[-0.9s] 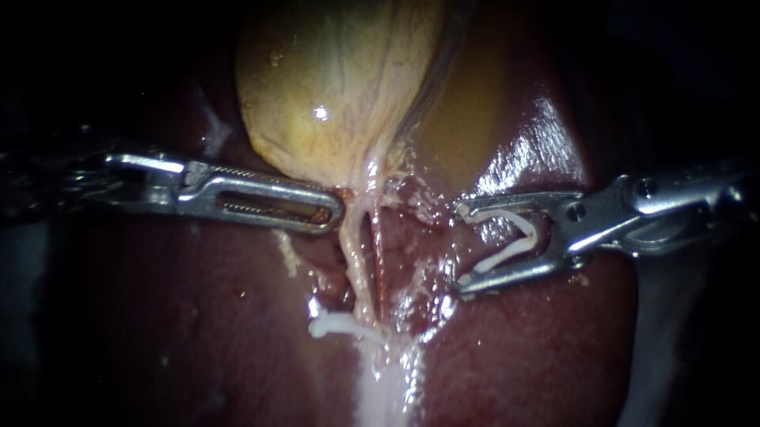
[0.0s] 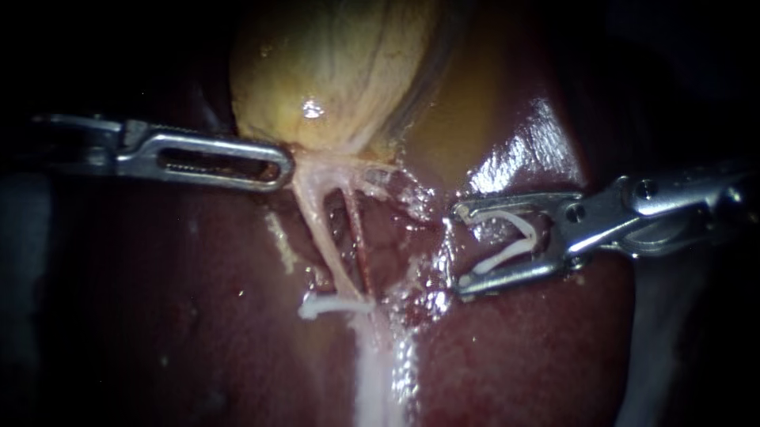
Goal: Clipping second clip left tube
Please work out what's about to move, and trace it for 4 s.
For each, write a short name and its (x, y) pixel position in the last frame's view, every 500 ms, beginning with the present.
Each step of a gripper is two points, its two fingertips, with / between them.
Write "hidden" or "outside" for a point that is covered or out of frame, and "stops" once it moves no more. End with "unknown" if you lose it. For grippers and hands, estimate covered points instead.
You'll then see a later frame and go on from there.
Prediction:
white surgical clip: (502, 240) (487, 244) (453, 250) (402, 260) (369, 272) (345, 291) (330, 307) (323, 307) (321, 302)
right gripper: (456, 211)/(457, 291) (440, 213)/(439, 296) (405, 219)/(402, 301) (359, 230)/(350, 308) (337, 238)/(321, 316) (309, 259)/(297, 333) (287, 288)/(283, 342) (280, 301)/(277, 329) (278, 301)/(277, 317)

